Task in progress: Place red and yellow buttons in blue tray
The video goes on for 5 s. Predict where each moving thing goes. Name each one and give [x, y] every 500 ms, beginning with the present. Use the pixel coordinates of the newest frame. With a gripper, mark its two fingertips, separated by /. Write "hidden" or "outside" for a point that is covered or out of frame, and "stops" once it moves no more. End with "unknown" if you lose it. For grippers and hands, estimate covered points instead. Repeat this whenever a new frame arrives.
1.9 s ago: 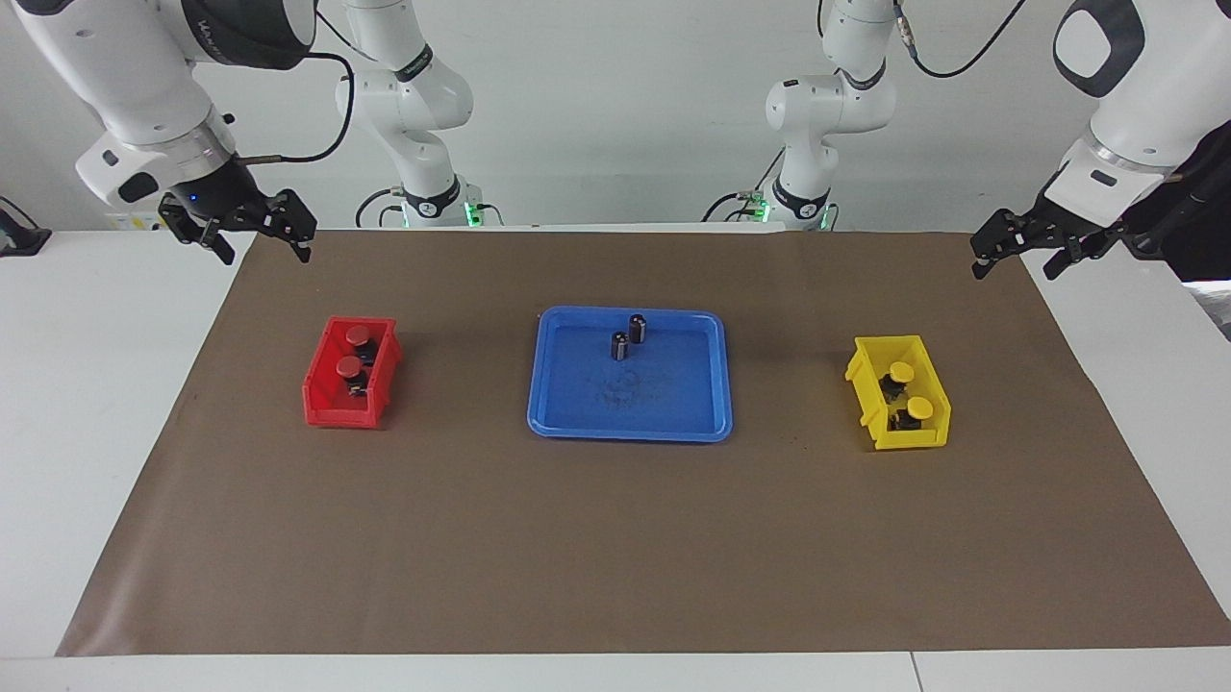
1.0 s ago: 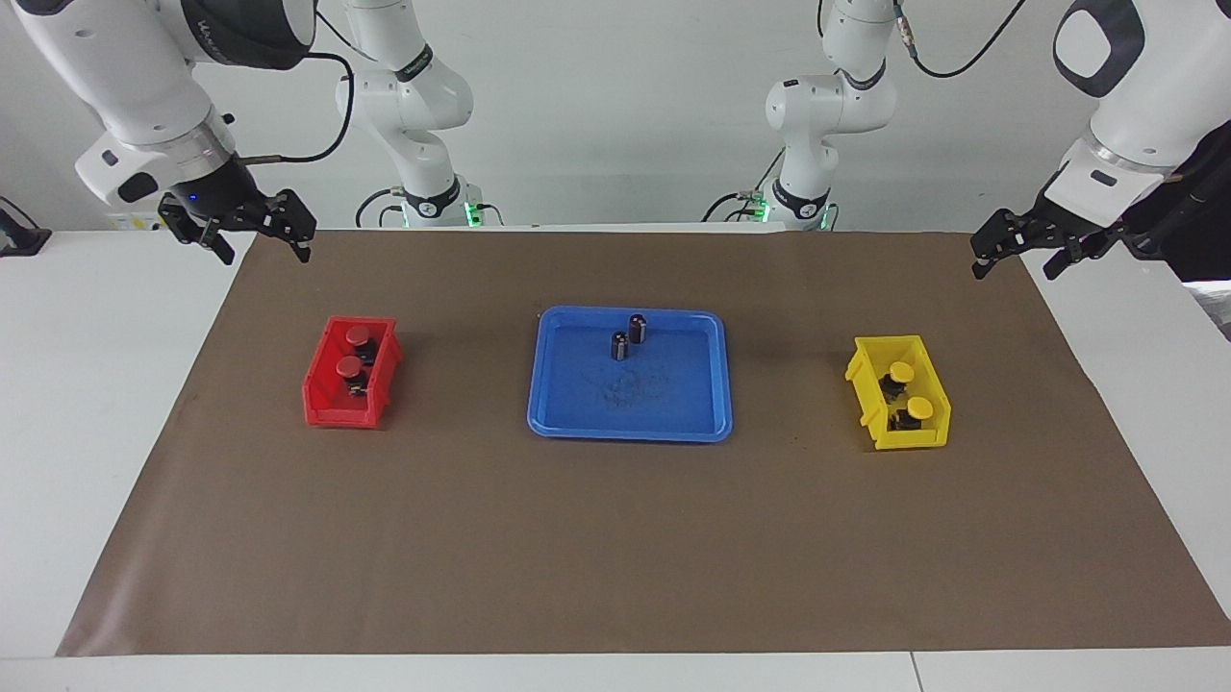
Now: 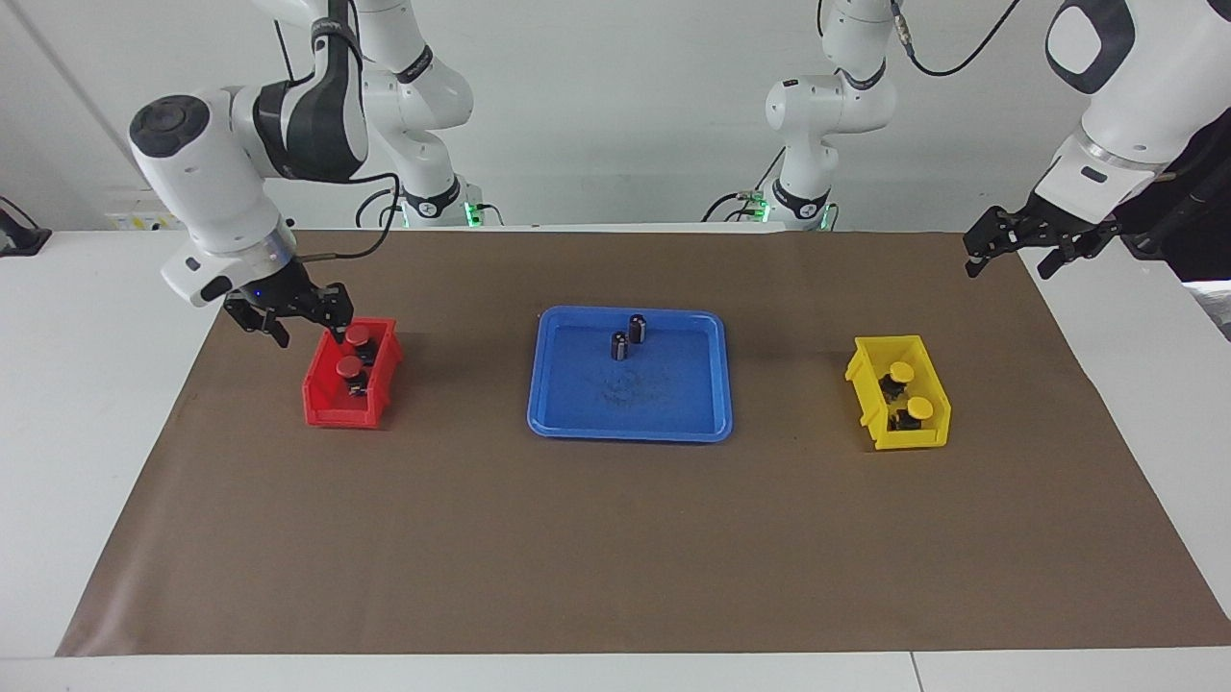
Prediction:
red push button: [352, 375] [352, 375] [352, 375] [352, 375] [352, 375] [350, 375] [389, 366] [500, 364] [619, 383] stops
robot's left gripper: [977, 271]/[1044, 272] [981, 270]/[1048, 270] [981, 271]/[1046, 271] [982, 268]/[1048, 268] [982, 268]/[1048, 268] [982, 268]/[1048, 268] [982, 269]/[1048, 268] [959, 310]/[1020, 309] [929, 346]/[975, 344] [899, 365]/[942, 364] [888, 374]/[929, 374]
robot's right gripper: [287, 344]/[339, 341] [317, 373]/[360, 371] [324, 372]/[364, 370] [329, 372]/[365, 370] [334, 370]/[365, 369] [334, 370]/[358, 368] [334, 352]/[361, 349] [525, 351]/[552, 350] [608, 380]/[632, 380] [601, 384]/[632, 385] [546, 385]/[589, 384]

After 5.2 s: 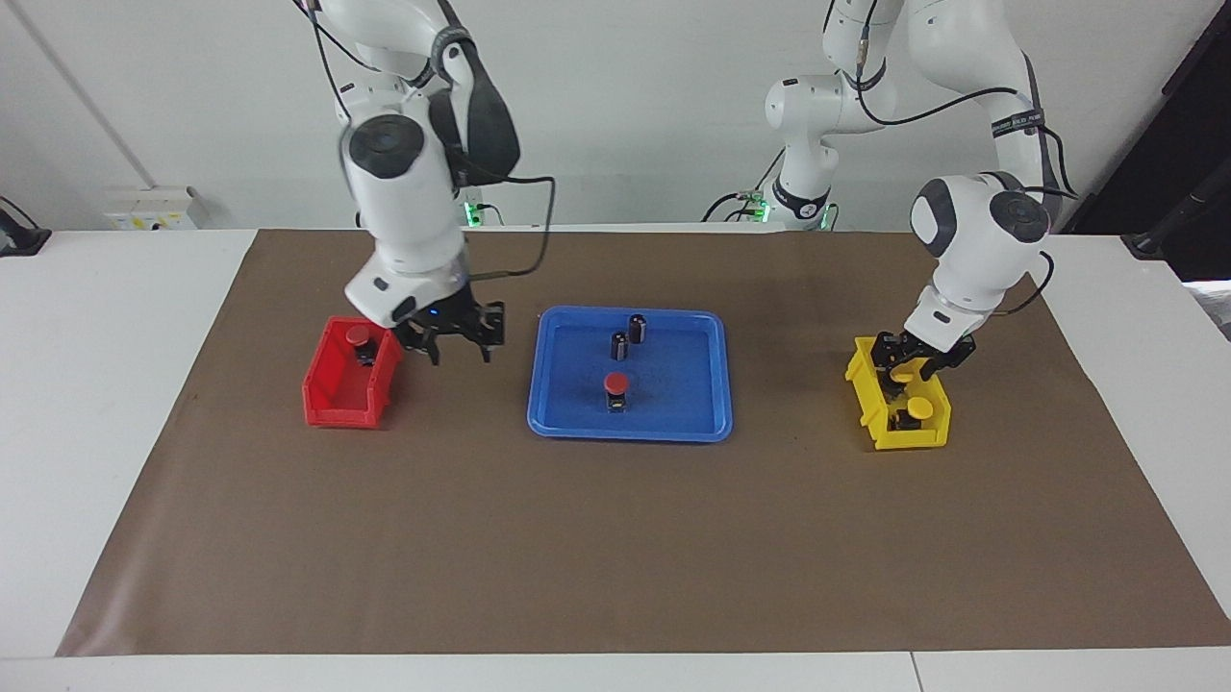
red push button: [362, 346] [362, 346] [362, 346] [362, 346] [362, 346] [354, 342] [338, 333] [419, 336] [556, 367] [556, 383] [560, 384]
yellow push button: [896, 381] [904, 367] [799, 354] [695, 365] [664, 381] stops
robot's left gripper: [883, 378]/[923, 378] [897, 368]/[920, 368] [784, 340]/[809, 340] [666, 365]/[689, 366] [652, 383]/[678, 383] [663, 337]/[718, 336] [863, 274]/[923, 275] [919, 272]/[981, 277] [924, 285]/[986, 288] [932, 295]/[993, 296] [934, 334]/[980, 333]
robot's right gripper: [420, 354]/[467, 351] [317, 331]/[357, 325] [332, 346]/[369, 341] [337, 348]/[373, 344] [343, 346]/[375, 342] [351, 346]/[371, 343] [330, 335]/[352, 332] [403, 334]/[427, 332] [546, 367]/[568, 367] [551, 384]/[571, 383] [547, 384]/[575, 384]

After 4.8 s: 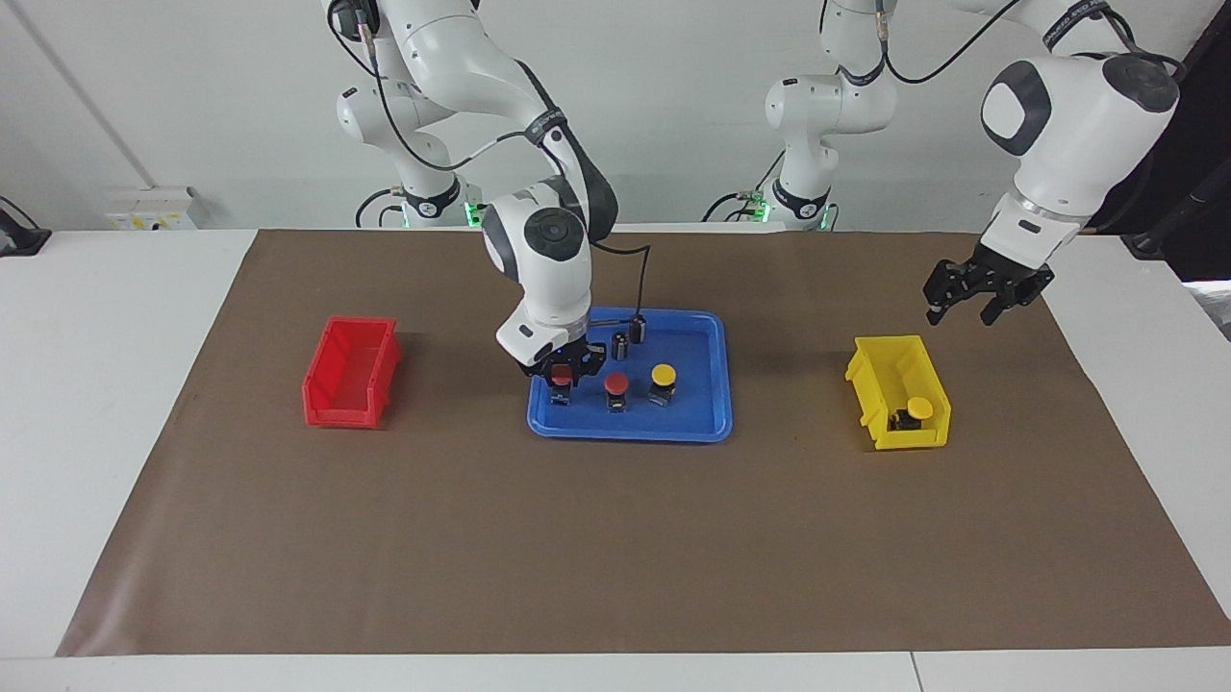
yellow push button: [914, 415] [914, 415] [914, 415] [914, 415] [911, 415] [910, 415] [909, 414] [901, 392] [860, 373] [734, 373] [712, 377]
robot's left gripper: [936, 319]/[987, 319] [922, 370]/[964, 369] [907, 410]/[947, 408] [906, 411]/[946, 410] [900, 410]/[940, 409] [902, 408]/[942, 407] [900, 407]/[938, 407] [907, 407]/[930, 407] [855, 363]/[880, 361] [716, 365]/[740, 365] [705, 368]/[728, 368]
robot's right gripper: [551, 384]/[574, 384] [510, 380]/[566, 382] [402, 322]/[467, 326] [252, 276]/[321, 280] [218, 266]/[287, 270] stops

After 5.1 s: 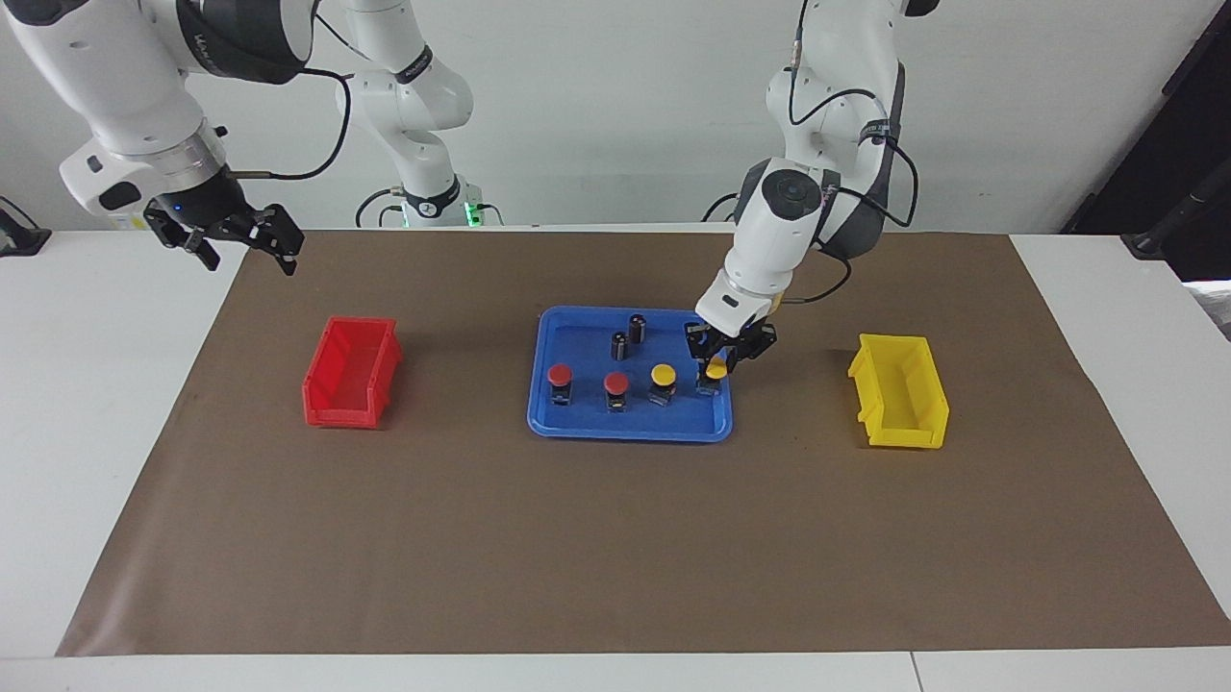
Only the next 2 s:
robot's left gripper: [705, 369]/[727, 369] [700, 372]/[723, 372] [691, 366]/[740, 365] [768, 307]/[827, 311] [909, 251]/[976, 258]

